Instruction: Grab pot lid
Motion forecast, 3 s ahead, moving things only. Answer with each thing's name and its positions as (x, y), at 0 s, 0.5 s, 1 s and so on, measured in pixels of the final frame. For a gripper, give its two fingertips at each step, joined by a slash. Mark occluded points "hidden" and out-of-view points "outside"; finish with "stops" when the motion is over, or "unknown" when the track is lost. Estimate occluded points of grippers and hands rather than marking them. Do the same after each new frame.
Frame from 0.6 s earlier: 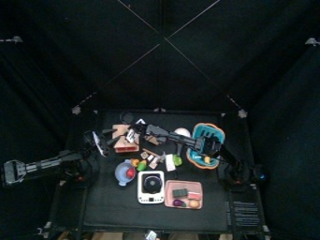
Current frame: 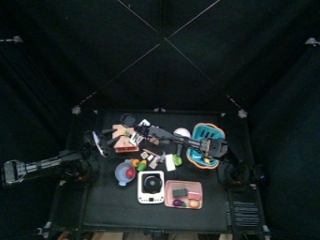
small black round pot lid: (128, 121) (135, 134) (143, 151) (150, 168) (150, 176) stops
right gripper: (131, 126)/(133, 124) (138, 140)/(140, 138) (146, 157)/(147, 154) (153, 173)/(153, 171) (153, 180)/(153, 178) stops

